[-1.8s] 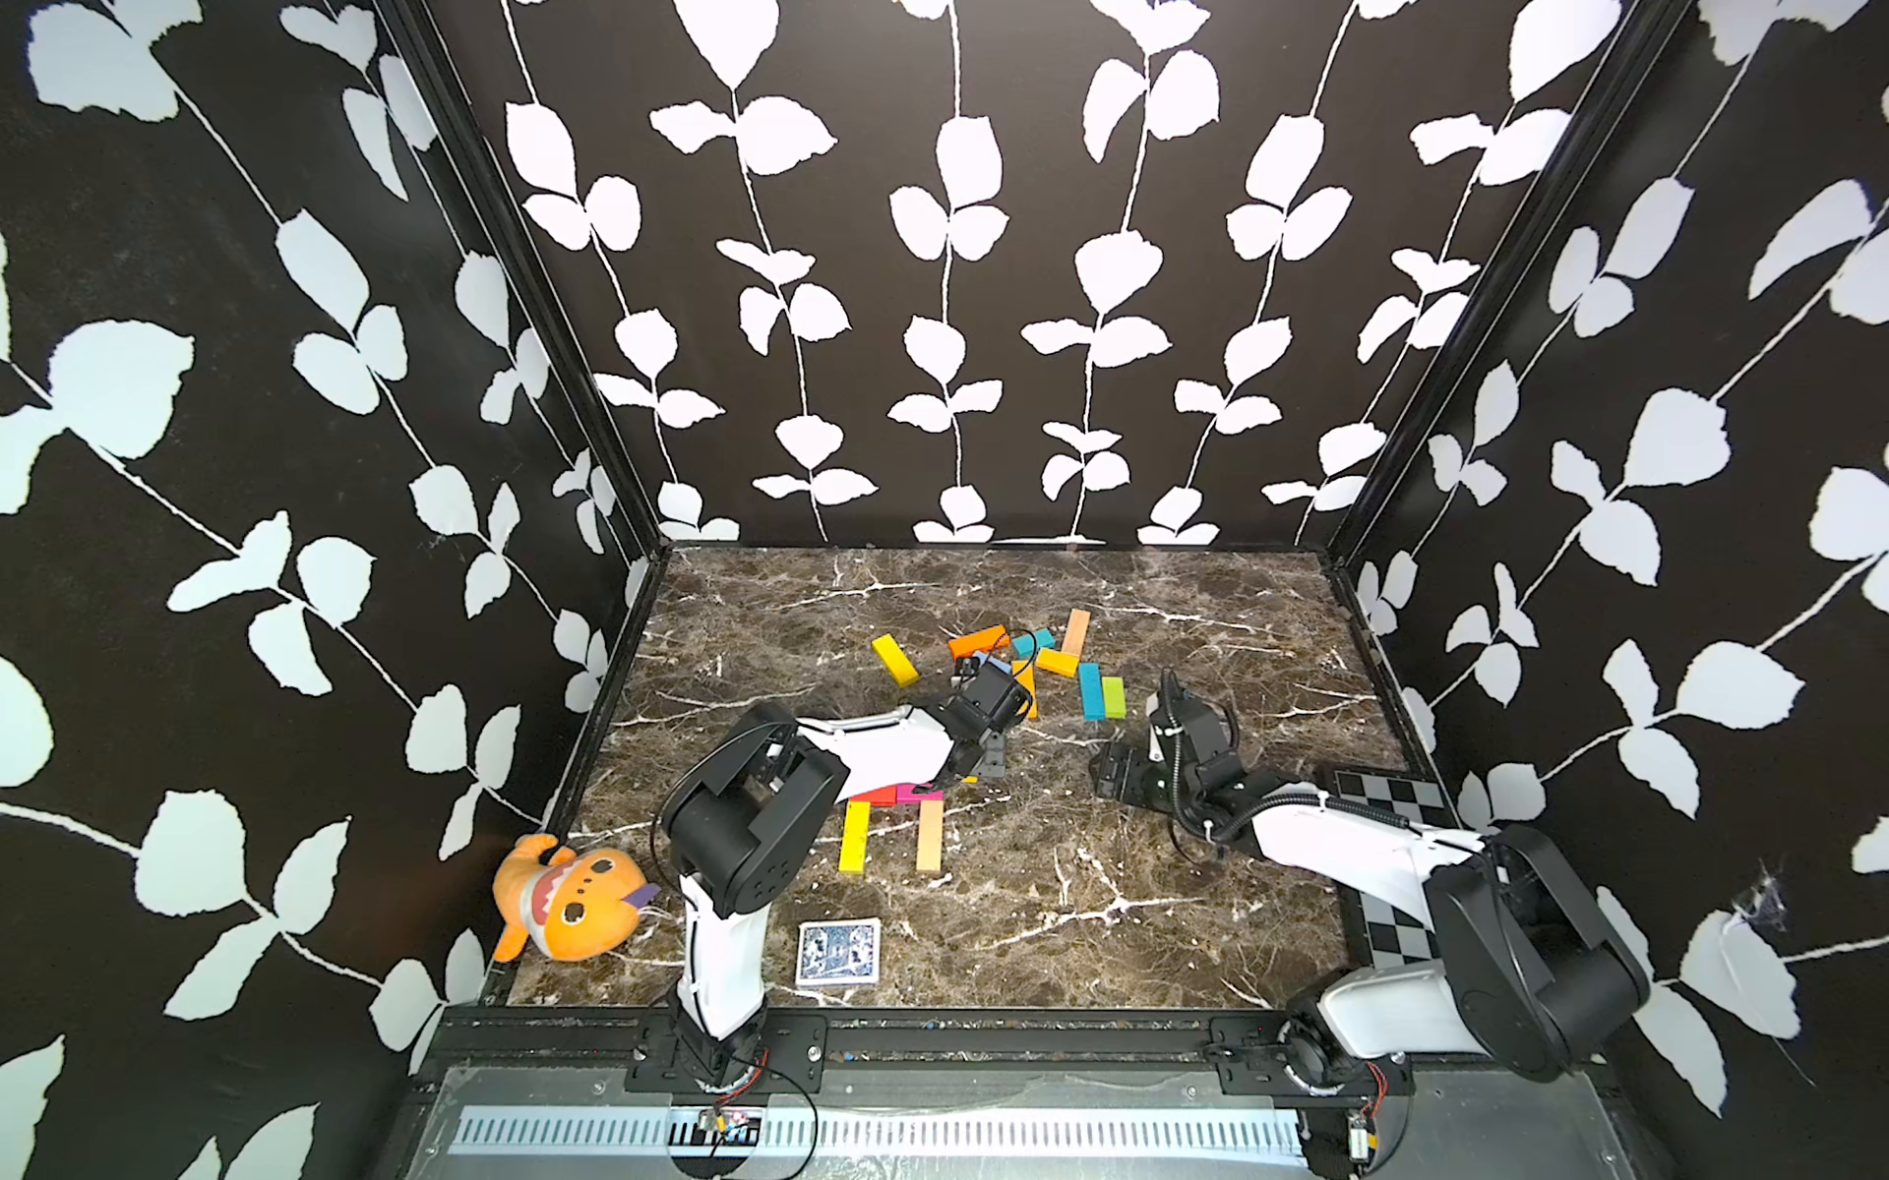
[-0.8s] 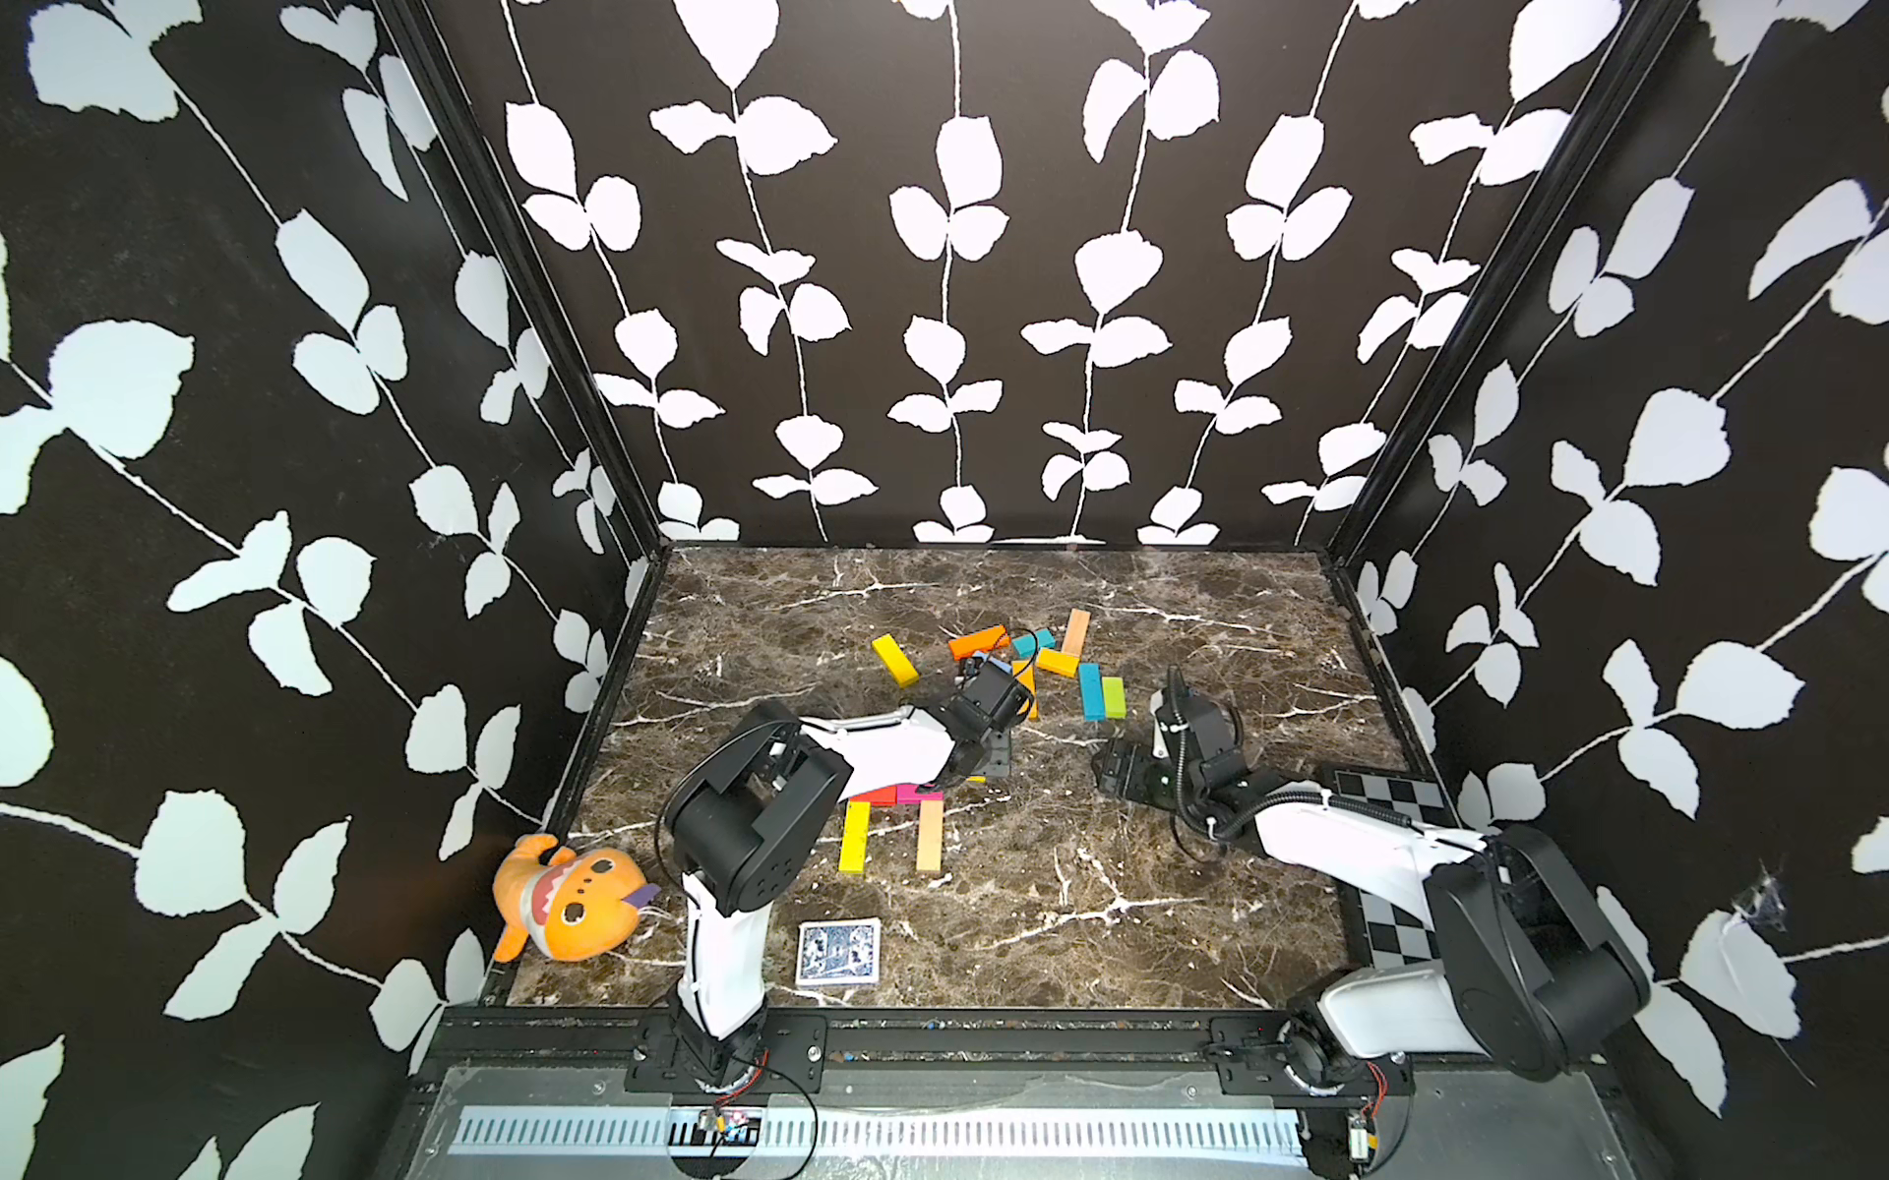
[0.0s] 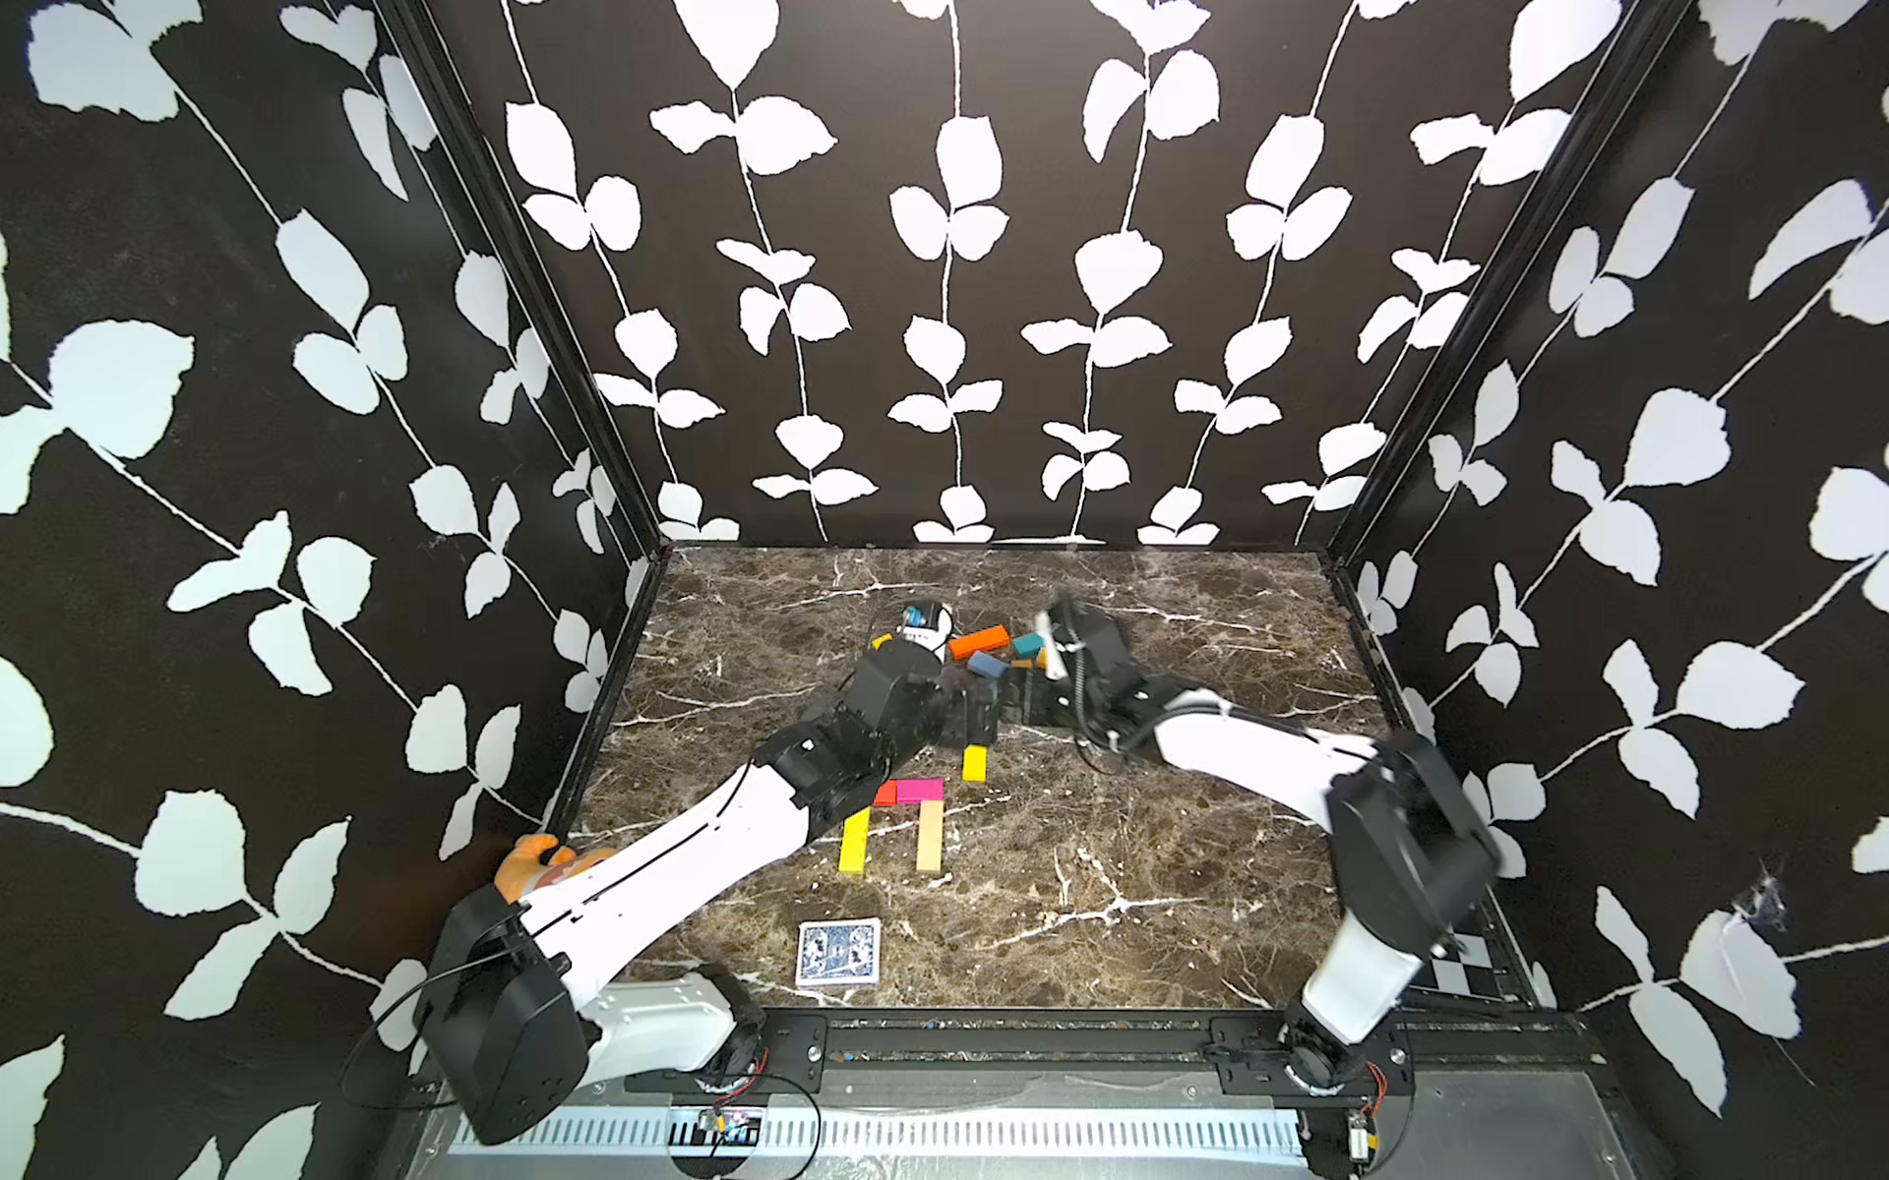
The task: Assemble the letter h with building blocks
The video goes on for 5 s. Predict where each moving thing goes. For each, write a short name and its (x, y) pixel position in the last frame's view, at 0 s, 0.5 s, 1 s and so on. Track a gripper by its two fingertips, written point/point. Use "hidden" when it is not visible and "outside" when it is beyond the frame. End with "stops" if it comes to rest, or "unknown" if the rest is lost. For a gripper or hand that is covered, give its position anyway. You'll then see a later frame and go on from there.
light blue block: (986, 664) hidden hidden hidden hidden hidden hidden hidden (1030, 818) stops
left gripper: (986, 693)/(983, 740) (948, 735)/(944, 779) stops
right gripper: (1027, 723)/(1027, 678) (959, 711)/(956, 673) (962, 699)/(962, 664) (965, 682)/(972, 656) (967, 679)/(976, 656) (988, 697)/(994, 673) (1027, 763)/(1028, 737) (1037, 847)/(1025, 816) (1045, 855)/(1022, 823) (1034, 842)/(1022, 810) (1023, 832)/(1020, 799)

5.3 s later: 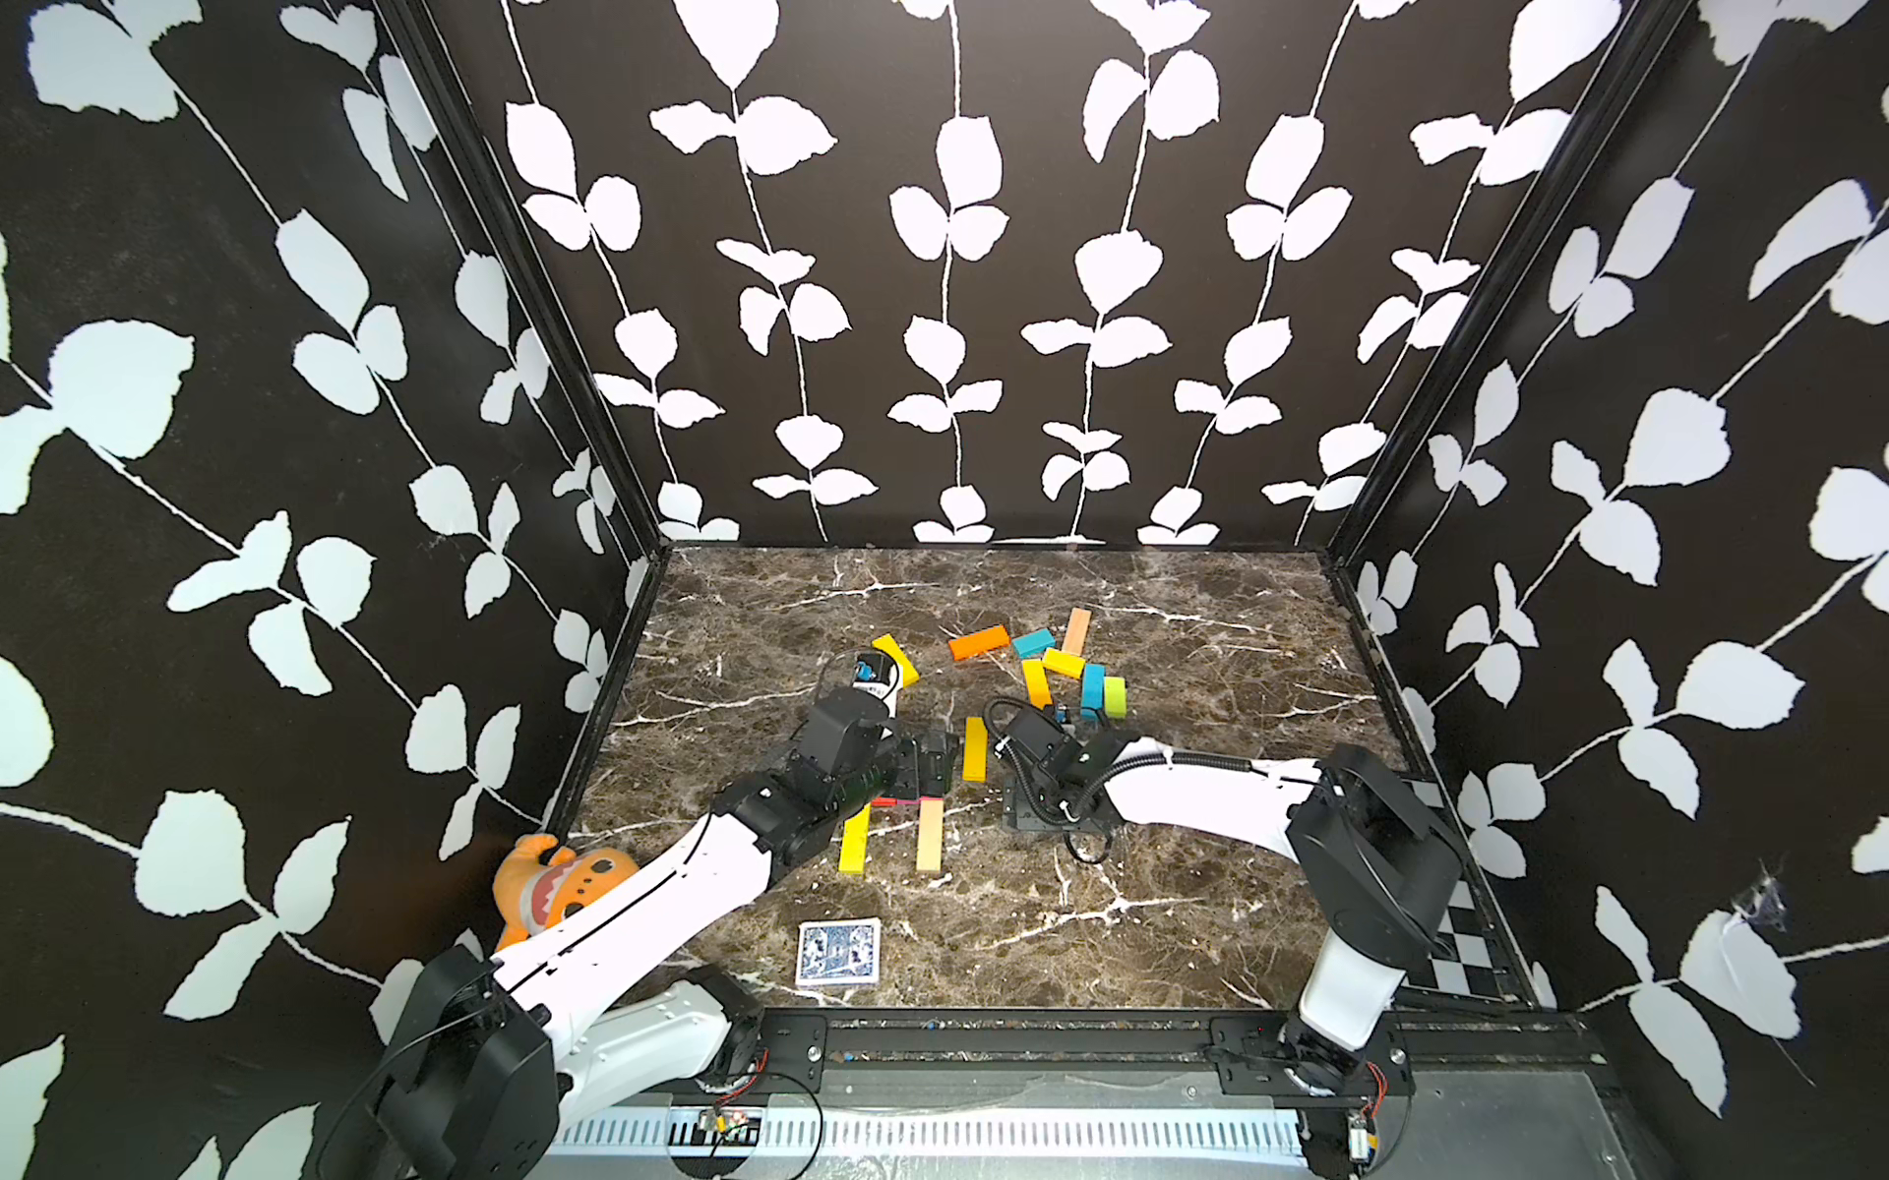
left gripper: (948, 746)/(944, 791) (941, 746)/(939, 794) (931, 750)/(928, 794) (908, 754)/(905, 799) (889, 758)/(889, 802) stops
right gripper: (1021, 832)/(1018, 799) (1021, 835)/(1018, 802) (1005, 824)/(1003, 791) (984, 813)/(984, 781) (978, 809)/(978, 776) (977, 808)/(977, 776) (977, 809)/(977, 775) (977, 811)/(977, 773) (972, 792)/(972, 754) (988, 683)/(1018, 672) (1037, 683)/(1069, 668)

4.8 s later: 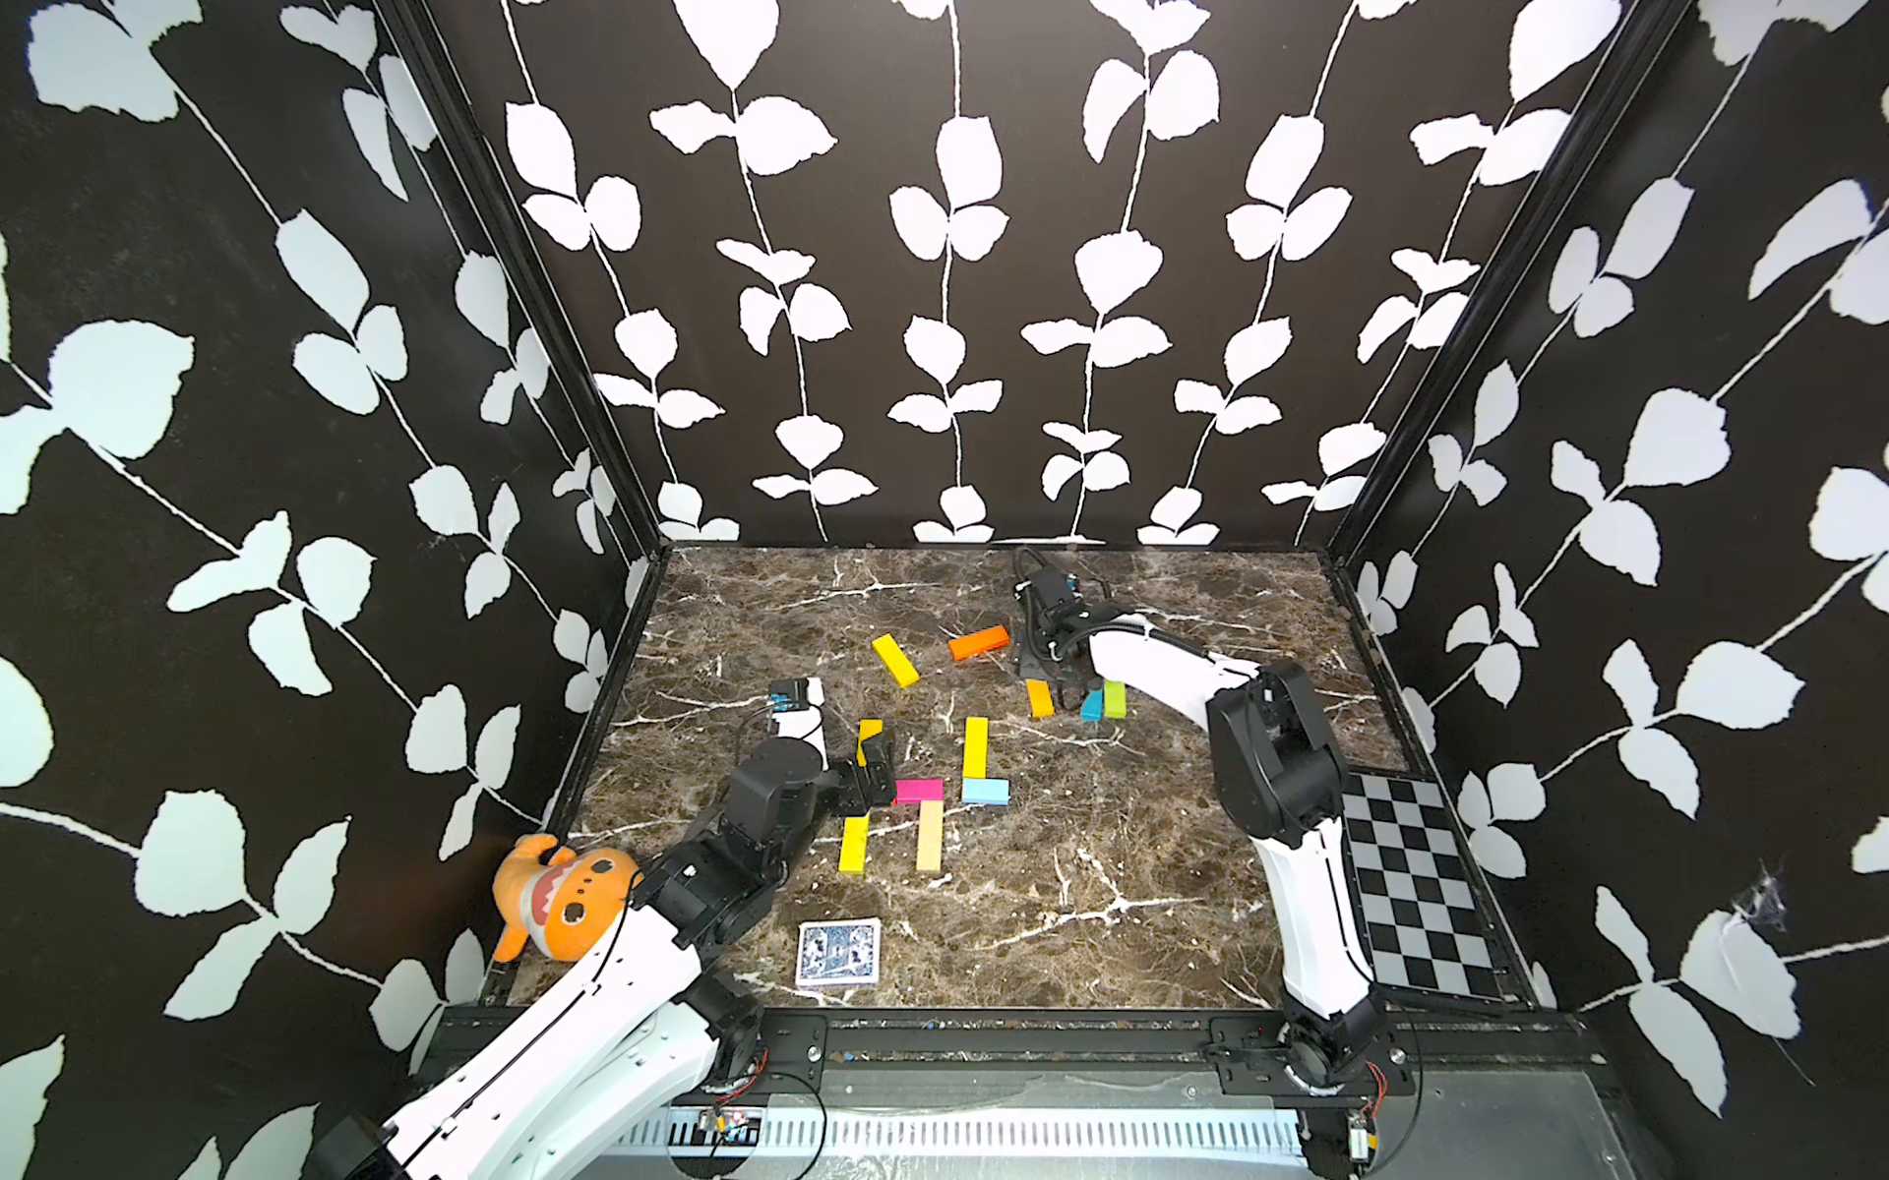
right gripper: (1027, 678)/(1066, 676) (1051, 690)/(1074, 658) (1055, 686)/(1072, 656) (1057, 680)/(1069, 653) (1059, 681)/(1071, 654) (1064, 683)/(1075, 657) (1056, 754)/(1063, 726) (1047, 799)/(1050, 769) (1040, 803)/(1043, 773) stops

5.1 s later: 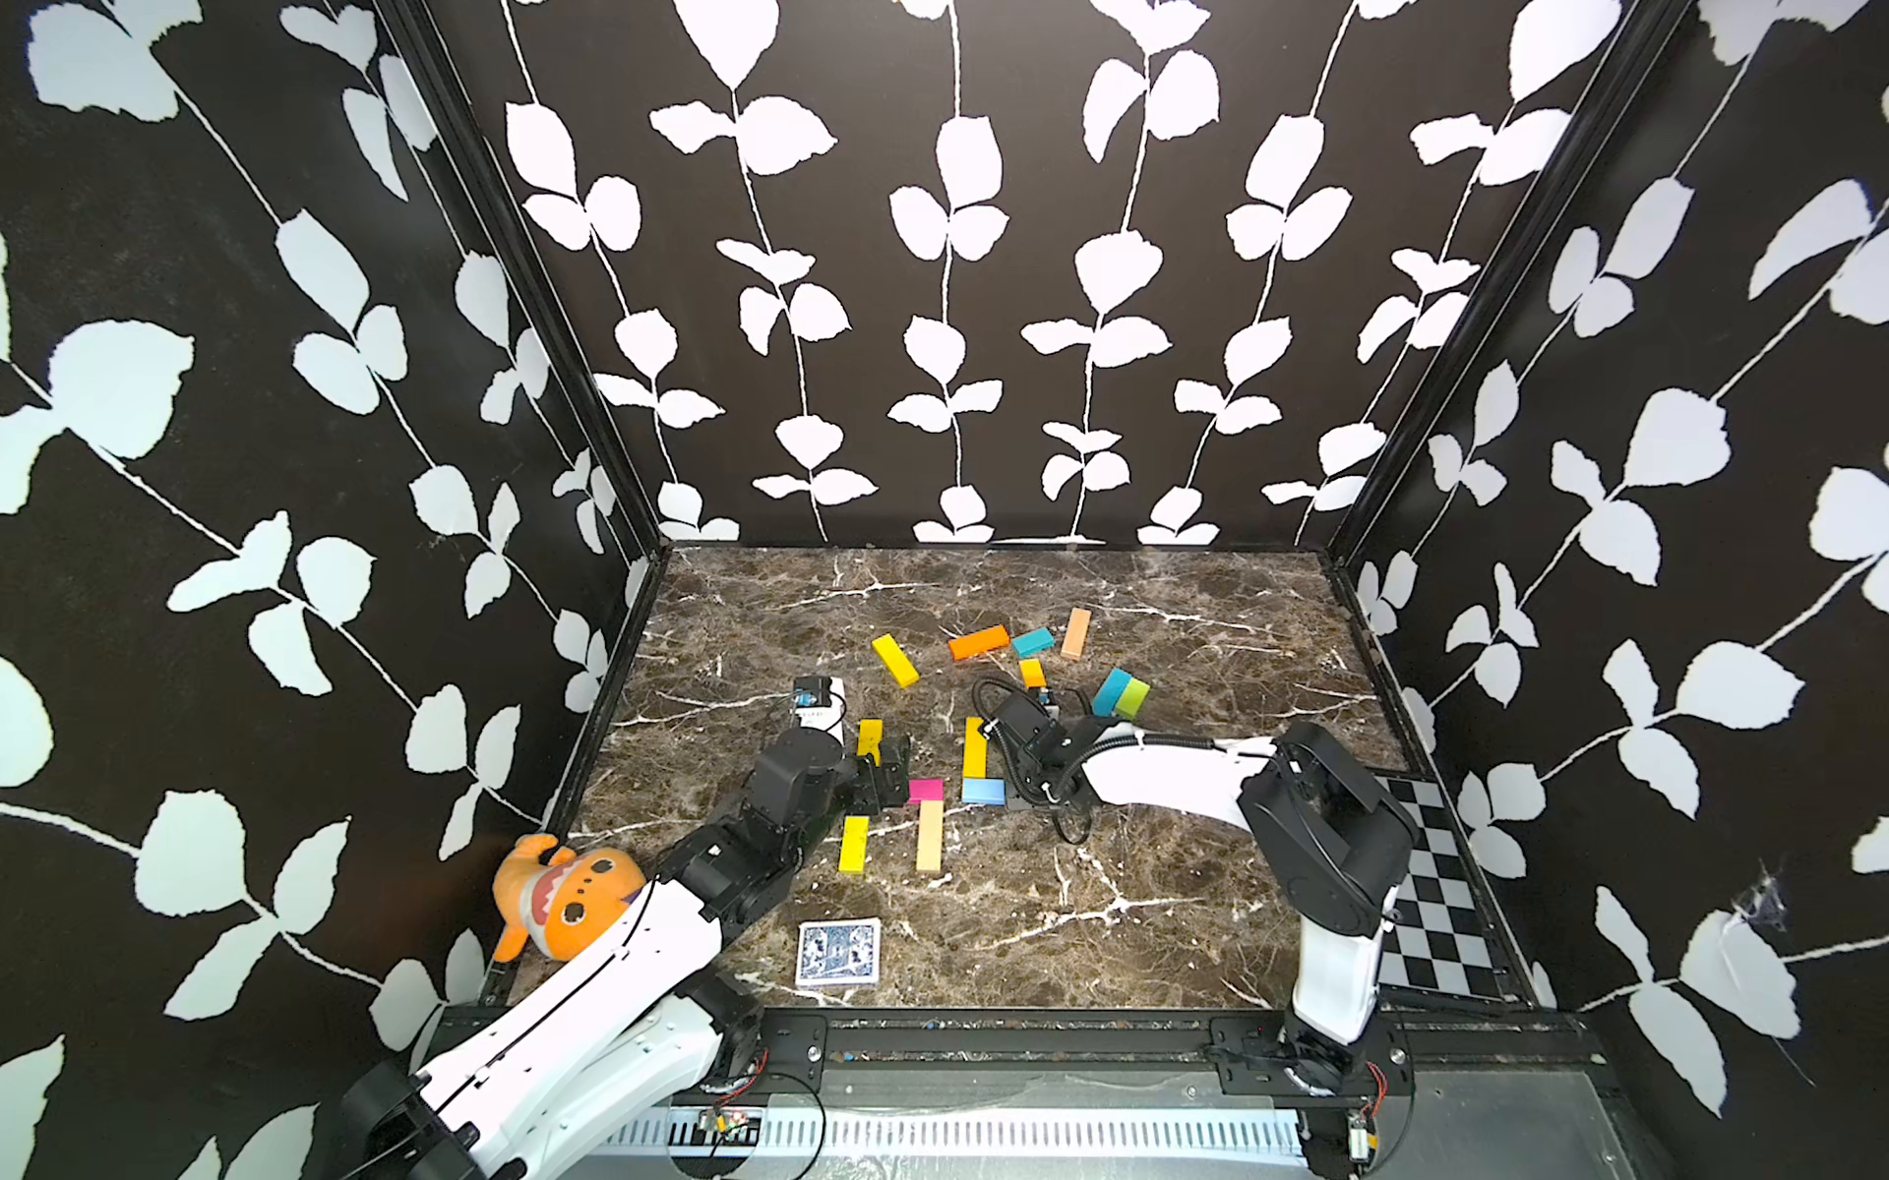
right gripper: (1033, 805)/(1036, 776) (1033, 805)/(1036, 776) (1040, 805)/(1042, 776) (1055, 804)/(1056, 777) (1069, 803)/(1070, 778) (1074, 802)/(1074, 779) (1065, 800)/(1065, 781) stops

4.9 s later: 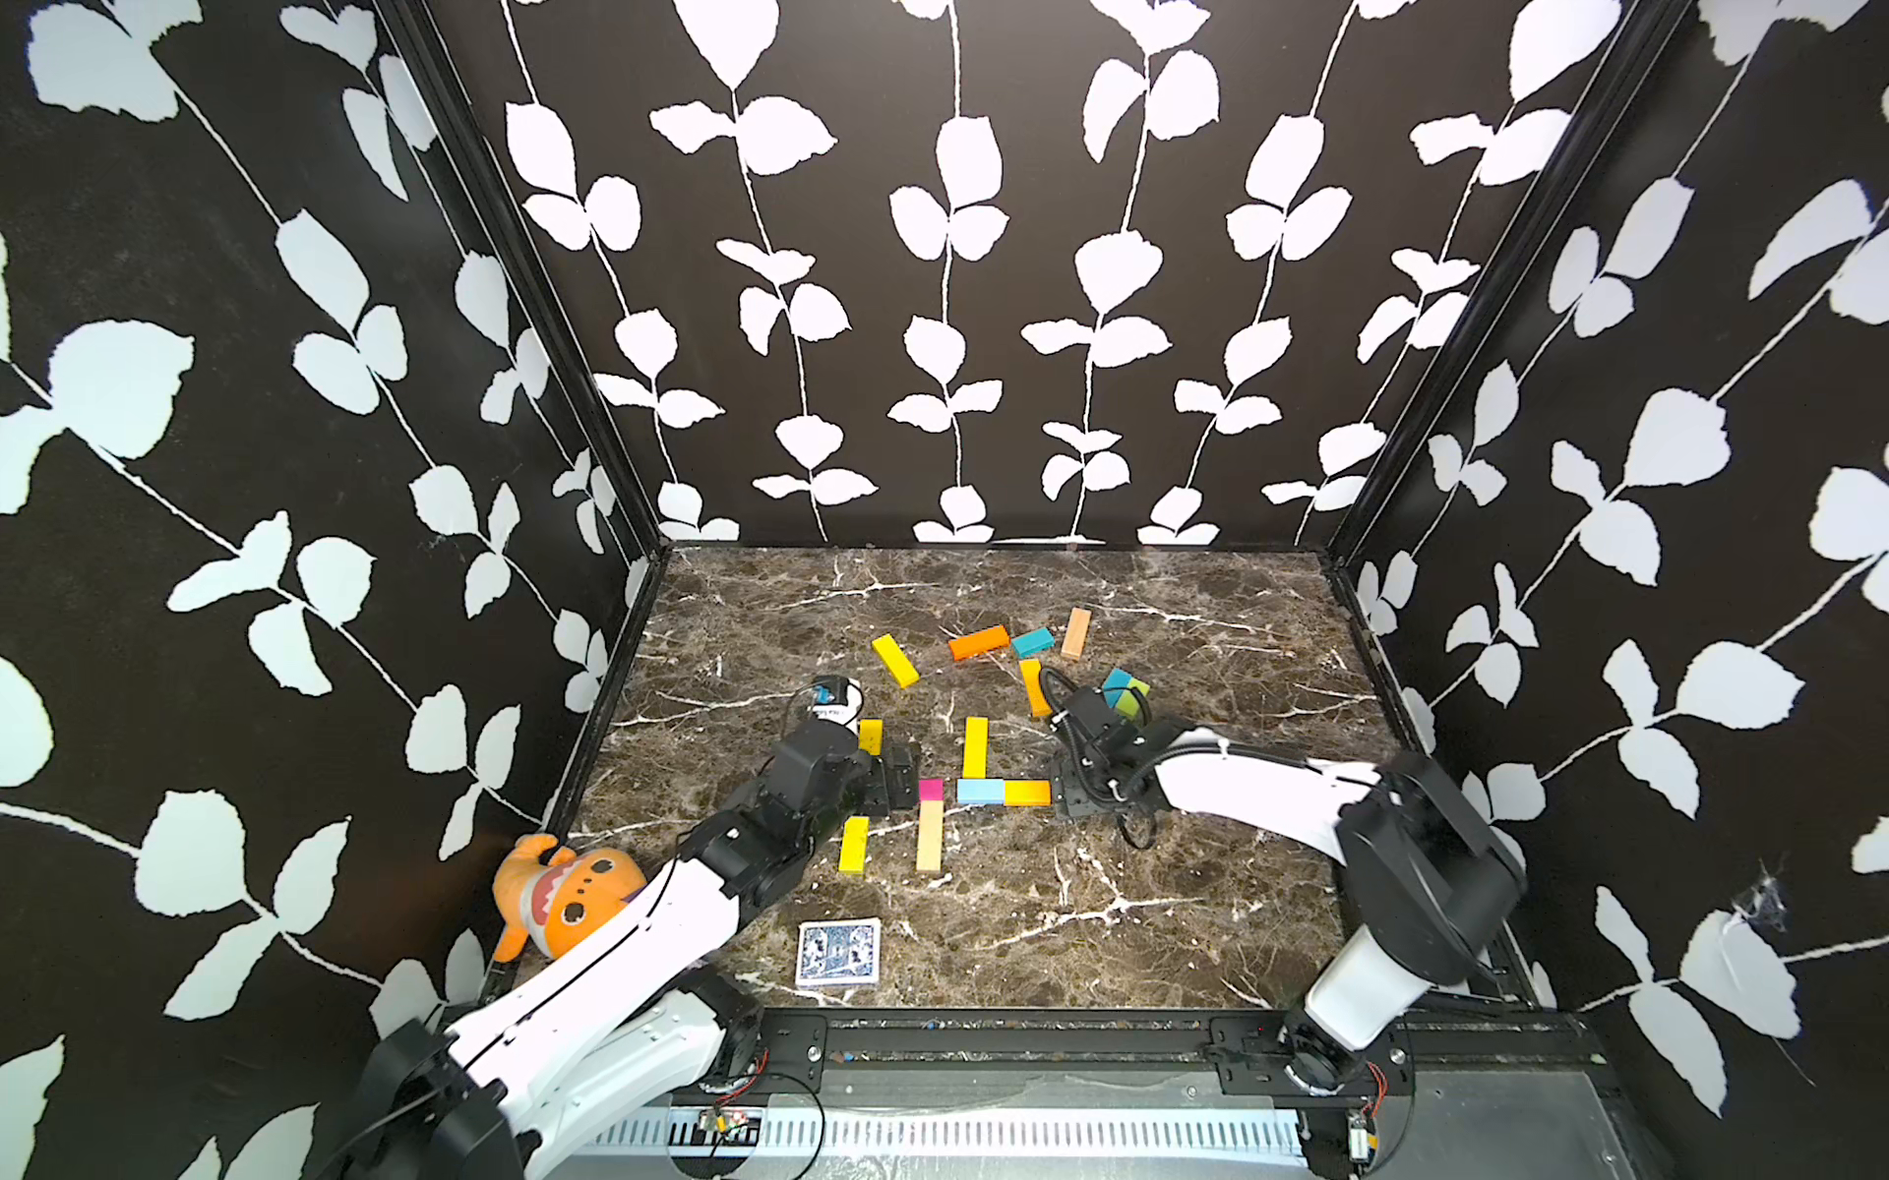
right gripper: (1068, 808)/(1066, 782) (1009, 782)/(1008, 751) (960, 760)/(961, 725) (952, 755)/(955, 720) (947, 757)/(950, 722) (946, 767)/(948, 732) (944, 773)/(948, 737) stops

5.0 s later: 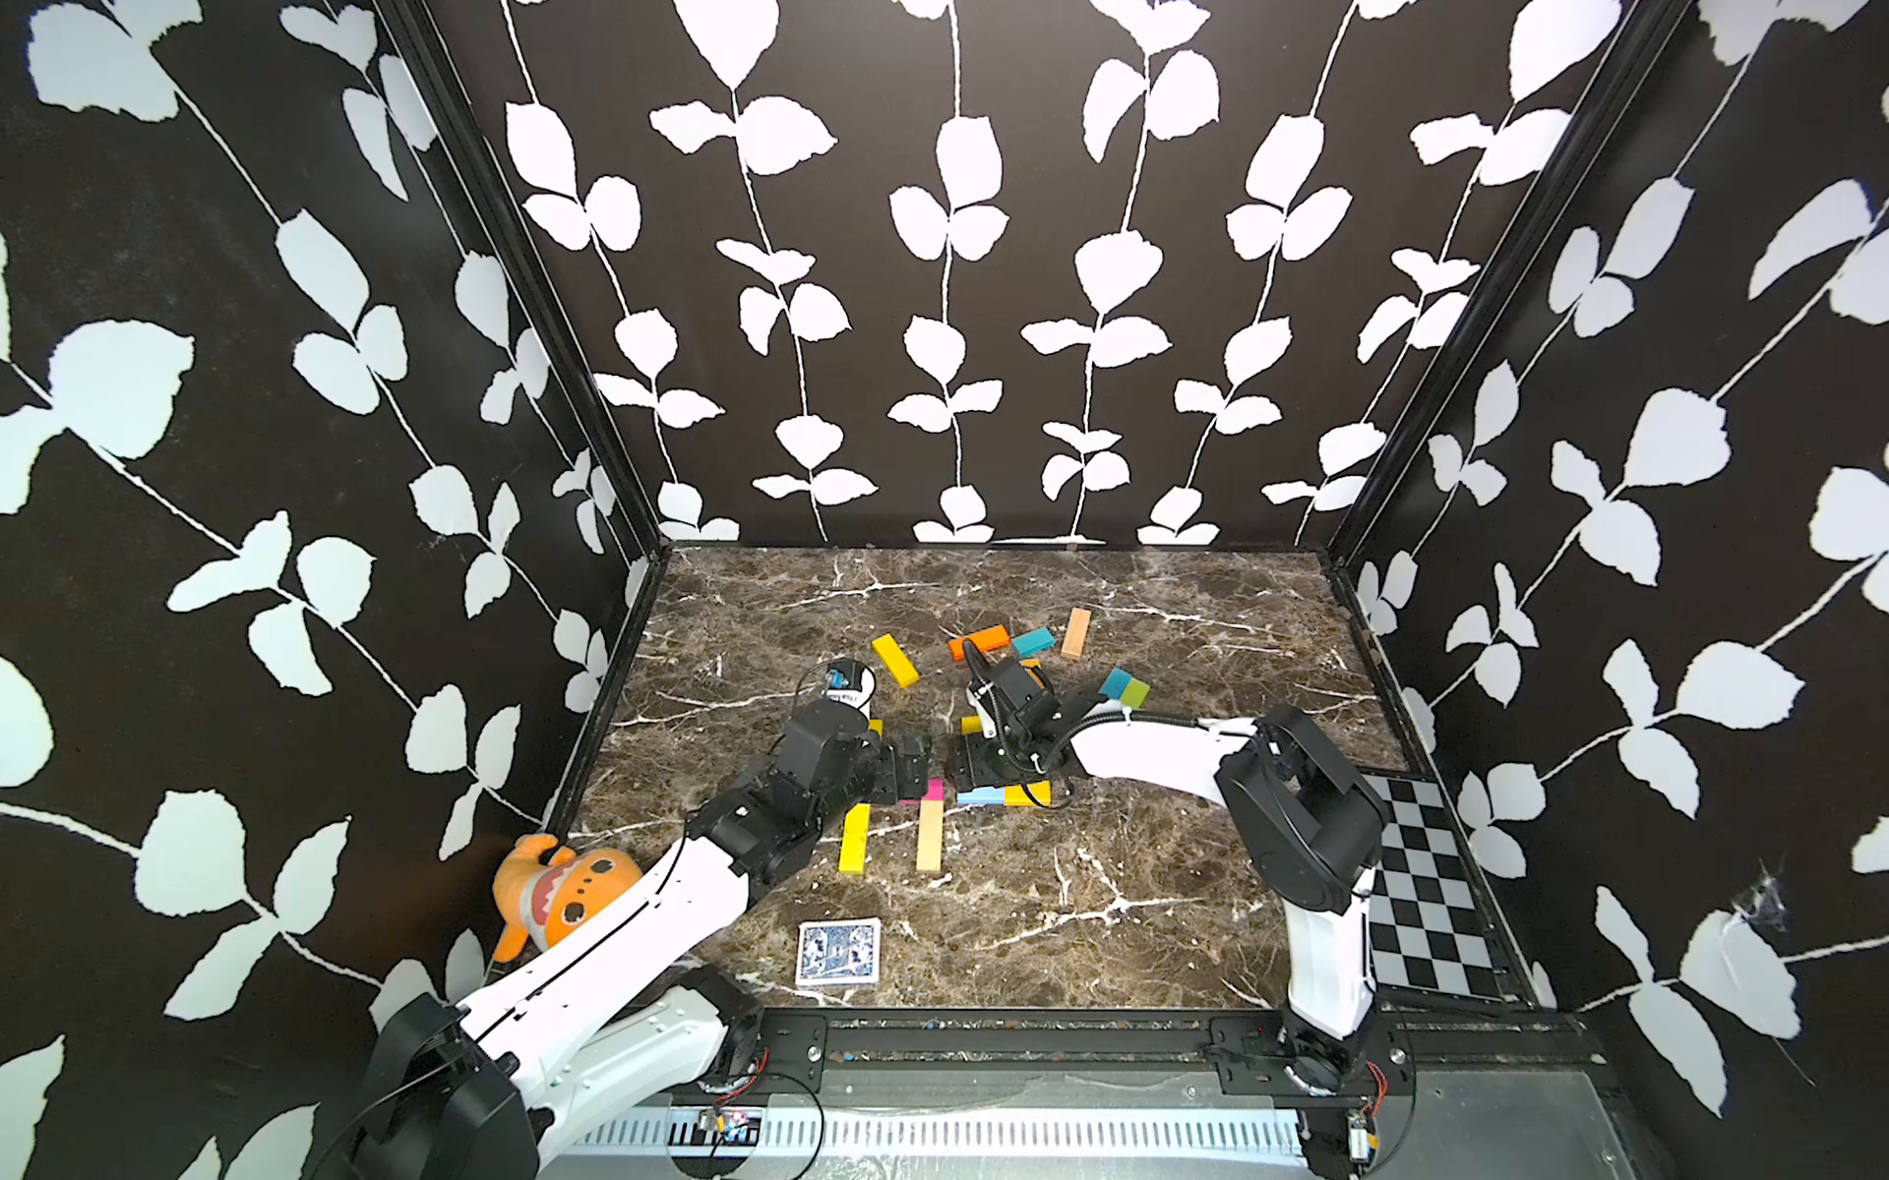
left gripper: (924, 752)/(921, 796) (924, 752)/(921, 796) (924, 752)/(921, 796) (920, 729)/(931, 759) (901, 680)/(940, 681) (884, 674)/(918, 666) (886, 677)/(912, 666) (901, 730)/(928, 723) (940, 817)/(967, 819) (970, 868)/(997, 874) (979, 863)/(1005, 869)
right gripper: (953, 785)/(953, 749) (949, 782)/(950, 746) (944, 779)/(948, 743) (994, 755)/(994, 716) (1046, 775)/(1046, 733) (1074, 783)/(1074, 738) (1078, 779)/(1078, 735) (1084, 779)/(1084, 735) (1089, 779)/(1089, 735) stops

